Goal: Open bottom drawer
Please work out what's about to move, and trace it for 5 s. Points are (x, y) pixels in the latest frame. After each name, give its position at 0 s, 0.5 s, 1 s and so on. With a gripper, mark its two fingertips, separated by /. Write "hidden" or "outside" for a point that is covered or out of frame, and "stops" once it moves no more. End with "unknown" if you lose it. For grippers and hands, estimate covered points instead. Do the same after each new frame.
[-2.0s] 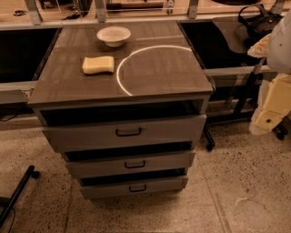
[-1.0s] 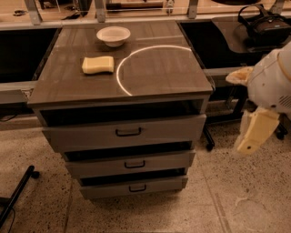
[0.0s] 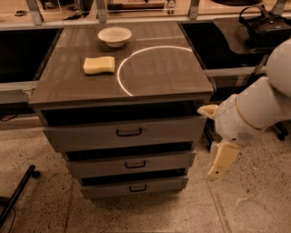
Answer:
robot gripper with yellow fingers: (198, 111)/(210, 179) (177, 124)/(186, 187) (163, 135)/(171, 197) (157, 146)/(165, 205) (158, 159)/(166, 213) (159, 168)/(166, 219) (161, 173)/(165, 222) (159, 178)/(164, 227) (159, 180)/(164, 226) (160, 180)/(165, 222) (161, 180)/(165, 221)

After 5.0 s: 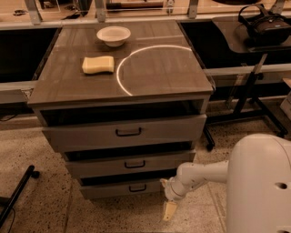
gray drawer with black handle: (134, 186) (134, 186) (134, 186) (134, 186) (134, 186) (134, 186) (134, 186) (134, 187) (134, 191) (134, 198) (135, 200)
robot gripper with yellow fingers: (161, 180)/(165, 221) (161, 179)/(166, 218) (164, 176)/(169, 215) (164, 174)/(169, 212) (164, 172)/(169, 208) (164, 171)/(168, 205) (162, 171)/(167, 205) (162, 175)/(164, 200) (164, 185)/(165, 197) (164, 198)/(166, 208) (164, 204)/(165, 213)

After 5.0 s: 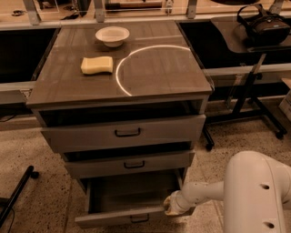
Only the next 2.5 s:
robot gripper with yellow fingers: (164, 204)/(165, 213) (164, 204)/(165, 213) (164, 204)/(165, 213) (163, 202)/(165, 215) (162, 198)/(165, 221) (164, 191)/(171, 228)

